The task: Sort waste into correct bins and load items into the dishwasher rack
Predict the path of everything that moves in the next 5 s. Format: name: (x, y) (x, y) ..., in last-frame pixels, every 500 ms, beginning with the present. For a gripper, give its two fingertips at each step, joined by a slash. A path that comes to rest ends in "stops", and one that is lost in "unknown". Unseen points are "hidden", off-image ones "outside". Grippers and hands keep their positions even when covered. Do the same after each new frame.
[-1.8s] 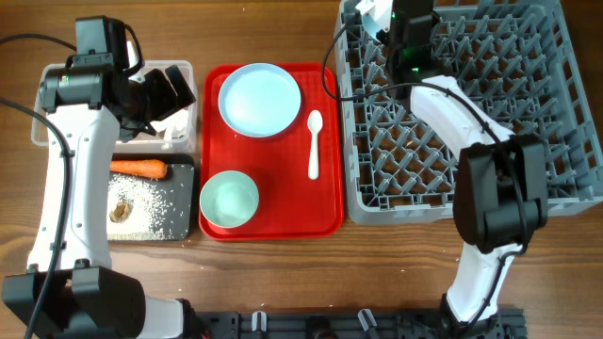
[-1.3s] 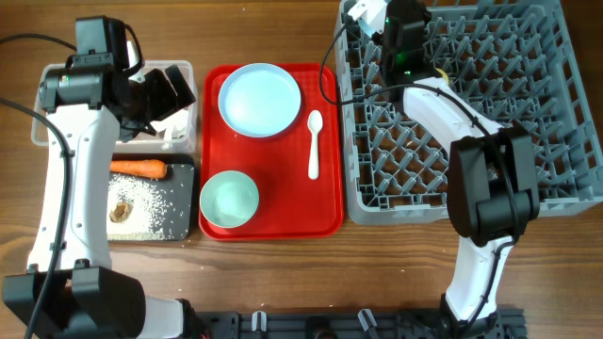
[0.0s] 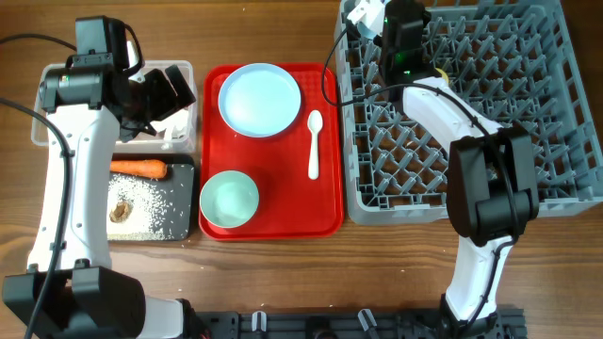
light blue bowl: (380, 20) (379, 31) (379, 41) (379, 50) (380, 53) (380, 53) (380, 53) (382, 54) (382, 58) stops
robot's right gripper: (406, 1)/(407, 1) (415, 13)/(415, 13) (404, 45)/(413, 33) (395, 54)/(422, 23) (408, 17)/(409, 17) (383, 39)/(384, 39) (382, 60)/(382, 60) (383, 36)/(384, 36) (394, 28)/(394, 28) (287, 115)/(301, 107) (240, 197)/(259, 190)

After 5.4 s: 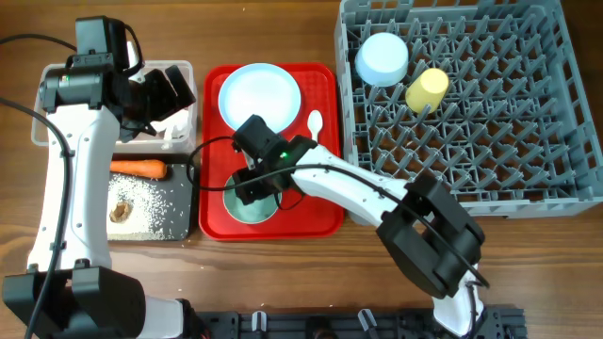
green bowl: (252, 195) (252, 195) (252, 195) (252, 195) (251, 182) (411, 19) (516, 8) (488, 22) (487, 20) (491, 15) (492, 11)
robot's right gripper: (238, 191)/(259, 184) (253, 163)/(275, 154) (266, 187)/(284, 180) (273, 189)/(280, 186) (274, 171)/(274, 171) (464, 1)/(464, 1) outside (517, 15)/(517, 15) (515, 5)/(515, 5) (513, 2)/(513, 1) (508, 3)/(508, 3)

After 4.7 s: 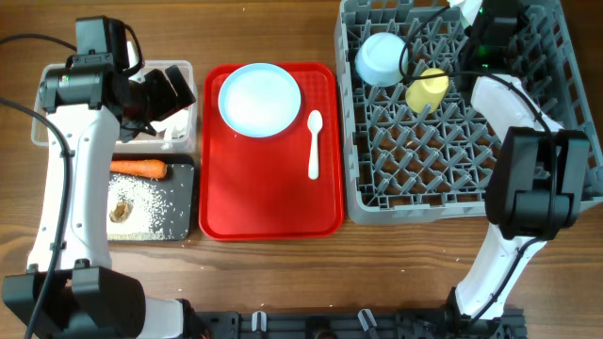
green bowl: (491, 13) (494, 10) (495, 7) (494, 7) (494, 7) (495, 7) (495, 7) (494, 7) (492, 7) (504, 11) (514, 26)
robot's right gripper: (512, 0)/outside (508, 9)/(514, 5) (506, 11)/(506, 10) (566, 2)/(577, 3) outside outside/(562, 2) (510, 8)/(539, 19) (509, 12)/(518, 16) (514, 16)/(514, 16) (545, 22)/(545, 22) outside

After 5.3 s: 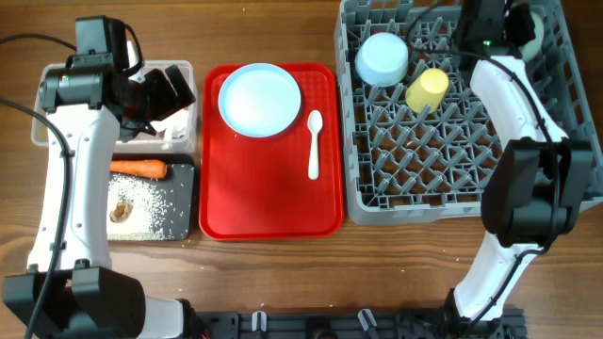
green bowl: (520, 35) (514, 40) (492, 53) (470, 66) (462, 74) (460, 75) stops
robot's right gripper: (533, 24)/(534, 24) (522, 27)/(522, 27) (497, 34)/(498, 34) (454, 50)/(476, 36) (512, 33)/(513, 33) (475, 62)/(475, 62) (465, 69)/(465, 69) (472, 75)/(474, 75) (348, 69)/(362, 68) (301, 129)/(318, 130) (304, 135)/(319, 135)

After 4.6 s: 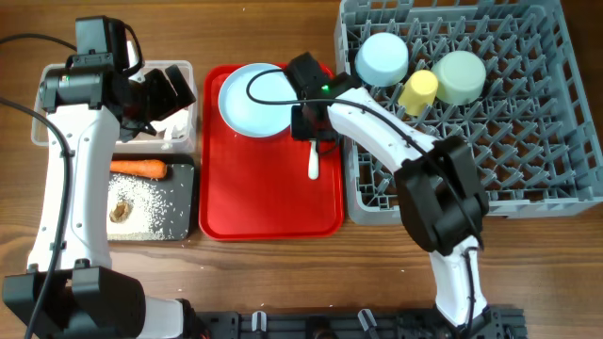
white plastic spoon: (314, 144) (313, 143) (312, 141) (326, 138) (361, 133) (397, 128) (395, 147) (395, 151) (395, 151) (395, 151) hidden
robot's right gripper: (302, 133)/(319, 134) (305, 135)/(317, 135) (310, 134)/(314, 134) (310, 136)/(311, 136) (337, 111)/(338, 111) (394, 121)/(395, 121) (386, 135)/(400, 135) (375, 105)/(395, 105) (288, 75)/(310, 75) (286, 103)/(297, 104) (294, 103)/(304, 104)

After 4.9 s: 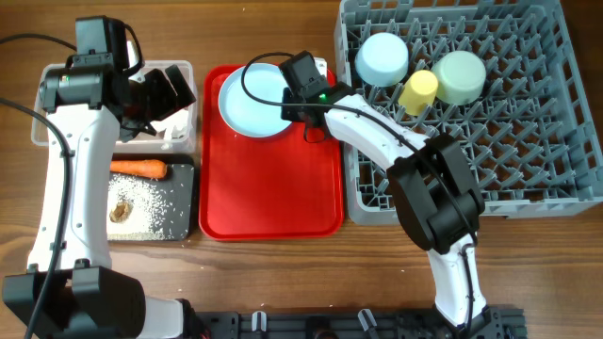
light blue plate: (259, 100) (258, 100) (256, 101) (272, 99) (361, 81) (424, 85) (442, 109) (456, 128) (453, 131) stops
robot's right gripper: (293, 104)/(303, 105) (291, 104)/(300, 105) (294, 104)/(294, 104) (301, 90)/(302, 90) (421, 56)/(421, 56) (512, 74)/(513, 74) (506, 99)/(506, 99) (497, 96)/(497, 96) (469, 110)/(505, 86) (374, 78)/(422, 56) (357, 78)/(401, 68)

